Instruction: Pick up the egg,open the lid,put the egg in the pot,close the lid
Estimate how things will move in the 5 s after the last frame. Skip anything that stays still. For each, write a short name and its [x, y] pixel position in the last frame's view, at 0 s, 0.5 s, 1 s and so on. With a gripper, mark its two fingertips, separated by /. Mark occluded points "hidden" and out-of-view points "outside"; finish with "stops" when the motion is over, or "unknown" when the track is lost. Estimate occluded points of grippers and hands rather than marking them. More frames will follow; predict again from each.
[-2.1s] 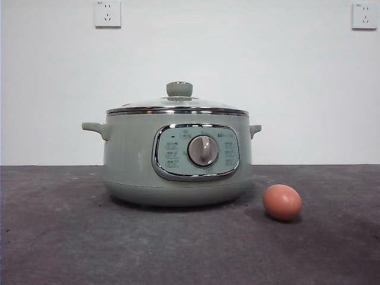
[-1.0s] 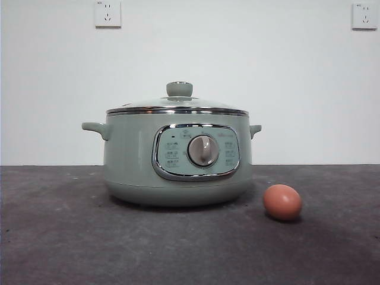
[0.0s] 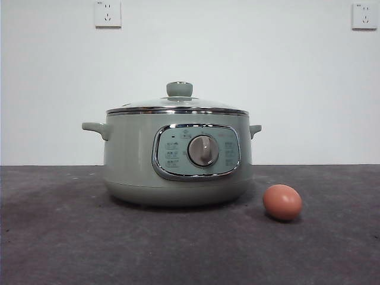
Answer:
glass lid with green knob: [178, 104] [178, 104] [178, 104] [178, 104] [178, 104] [178, 104] [178, 104] [174, 91] [167, 71] hidden hidden
left gripper: outside outside outside outside [159, 82]/[194, 70] [165, 97]/[197, 91] [168, 97]/[194, 93] [164, 81]/[190, 77] [157, 58]/[183, 54] outside outside
right gripper: outside outside outside outside outside outside outside outside [356, 16]/[379, 33] [311, 77]/[356, 94] [263, 165]/[319, 176]

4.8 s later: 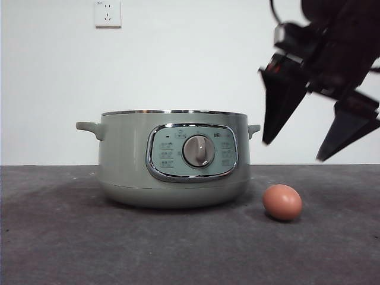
brown egg: [282, 202] [282, 202] [294, 199] [298, 139] [263, 59] [201, 59] hidden hidden hidden hidden hidden
right gripper: [266, 143]/[319, 160] [259, 202]/[318, 204] [273, 199]/[309, 195] [278, 136]/[314, 133] [247, 53]/[278, 57] [185, 77]/[210, 82] [174, 135]/[199, 138] [162, 113]/[195, 117] outside outside outside

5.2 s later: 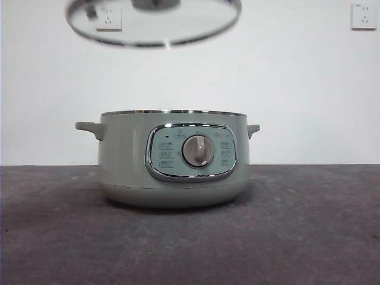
glass lid with green knob: [154, 12] [175, 92] [173, 100] [172, 102] [176, 103] [180, 104] [178, 104] stops
left gripper: outside [167, 78]/[191, 76] [165, 90]/[190, 89] [164, 93]/[189, 91] [168, 94]/[193, 92] [172, 96]/[197, 93] [170, 96]/[195, 93] [162, 74]/[183, 65] [142, 51]/[163, 41] outside outside

